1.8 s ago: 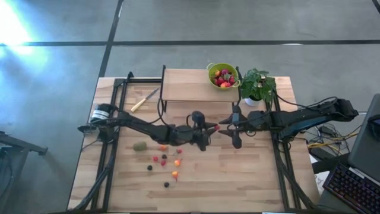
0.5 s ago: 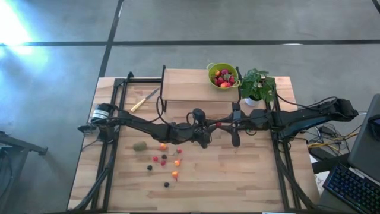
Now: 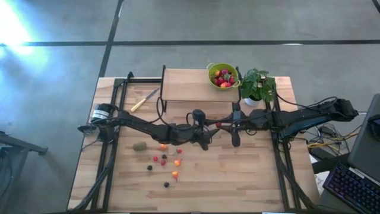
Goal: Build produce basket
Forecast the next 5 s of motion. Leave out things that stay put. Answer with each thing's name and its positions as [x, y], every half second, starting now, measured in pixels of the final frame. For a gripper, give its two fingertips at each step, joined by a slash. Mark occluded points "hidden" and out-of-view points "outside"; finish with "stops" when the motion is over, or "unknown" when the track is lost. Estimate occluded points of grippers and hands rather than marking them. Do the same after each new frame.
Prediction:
small red berry: [218, 125] [224, 112] [232, 79] [229, 70] hidden hidden [232, 73] stops
robot's left gripper: [218, 119]/[219, 127] [207, 111]/[211, 121] [210, 118]/[213, 129] [210, 119]/[213, 130] [210, 119]/[213, 130] [210, 119]/[212, 131] [207, 121]/[209, 132] [195, 125]/[197, 136] [176, 128]/[179, 139] [167, 138]/[171, 149] [162, 141]/[167, 150]
robot's right gripper: [217, 126]/[217, 122] [223, 113]/[224, 110] [230, 84]/[232, 81] [228, 72]/[230, 69] [229, 74]/[231, 71] [228, 74]/[232, 70] [229, 81]/[232, 76] [228, 117]/[228, 113] [223, 128]/[223, 123] stops

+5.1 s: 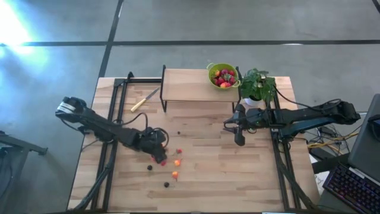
yellow-orange cherry: hidden [163, 146] [163, 146] [164, 145] [164, 144] [183, 137] [194, 127] [202, 127] [211, 127] [215, 126] [215, 126]
robot's left gripper: [162, 142]/[167, 150] [161, 141]/[166, 150] [162, 142]/[166, 150] [162, 143]/[165, 149] [165, 143]/[168, 147] [186, 135]/[188, 140] [197, 123]/[198, 130] [209, 125]/[209, 132] [218, 124]/[218, 131] stops
robot's right gripper: [223, 128]/[223, 123] [223, 129]/[223, 123] [223, 129]/[223, 123] [223, 127]/[223, 124] [223, 127]/[223, 125] [221, 128]/[221, 123] [218, 132]/[217, 127] [214, 134]/[213, 129] [213, 133]/[213, 128] [213, 130]/[213, 127] [213, 128]/[213, 128]

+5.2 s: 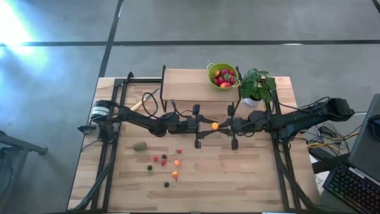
yellow-orange cherry: [215, 126] [220, 118] [225, 107] [228, 84] [229, 71] [230, 69] stops
robot's left gripper: [218, 122]/[218, 130] [217, 119]/[218, 134] [217, 120]/[218, 135] [217, 122]/[218, 136] [217, 123]/[218, 137] [217, 123]/[217, 137] [217, 123]/[217, 137] [217, 123]/[217, 137] [216, 124]/[217, 138] [215, 127]/[215, 141] [202, 127]/[201, 140]
robot's right gripper: [213, 128]/[213, 128] [216, 129]/[216, 129] [228, 110]/[228, 110] [231, 87]/[231, 87] [232, 75]/[232, 75] [235, 73]/[235, 73] [234, 74]/[234, 74] [234, 75]/[235, 73] [234, 74]/[236, 70] [231, 89]/[233, 84] [232, 113]/[233, 110]

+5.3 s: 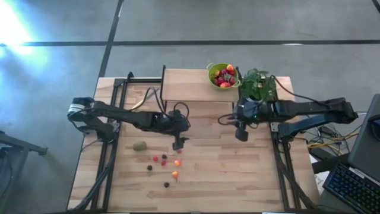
small dark blueberry: hidden [179, 133] [179, 133] [179, 133] [179, 133] [179, 132] [180, 133] [198, 137] [210, 143] [210, 144] [208, 146]
robot's left gripper: [187, 126]/[189, 138] [176, 127]/[178, 138] [177, 127]/[181, 137] [177, 127]/[182, 137] [177, 128]/[181, 135] [178, 131]/[180, 134] [181, 134]/[182, 136] [200, 136]/[200, 139] [212, 142]/[212, 144] [212, 142]/[212, 145] [209, 143]/[209, 146]
robot's right gripper: [227, 122]/[228, 120] [220, 129]/[220, 125] [219, 129]/[219, 124] [219, 129]/[219, 125] [219, 128]/[219, 126] [219, 128]/[219, 126] [219, 128]/[219, 126] [220, 129]/[220, 126] [224, 128]/[224, 127] stops

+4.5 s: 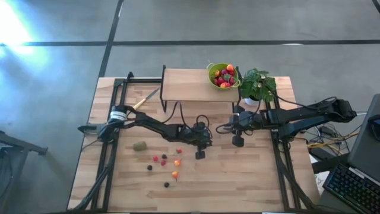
robot's left gripper: [212, 142]/[212, 145] [209, 143]/[209, 146] [208, 140]/[208, 147] [200, 131]/[200, 139] [186, 119]/[188, 127] [175, 117]/[177, 125] stops
robot's right gripper: [224, 129]/[224, 127] [224, 129]/[224, 126] [224, 129]/[224, 127] [220, 132]/[219, 130] [215, 146]/[215, 141] [209, 149]/[209, 141] [206, 151]/[207, 144] [206, 150]/[207, 144] stops

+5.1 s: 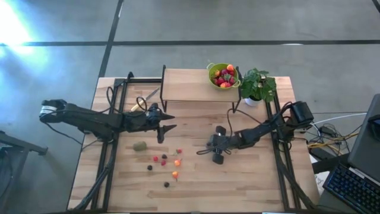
small dark blueberry: [207, 146] [208, 132] [221, 101] [226, 82] [224, 75] stops
robot's right gripper: [206, 147]/[207, 145] [207, 133]/[207, 131] [221, 102]/[222, 100] [229, 81]/[230, 79] [223, 72]/[224, 70] [227, 72]/[228, 71] [227, 74]/[229, 71] [226, 74]/[230, 70] [224, 84]/[226, 79] [220, 119]/[221, 117] [224, 142]/[224, 142]

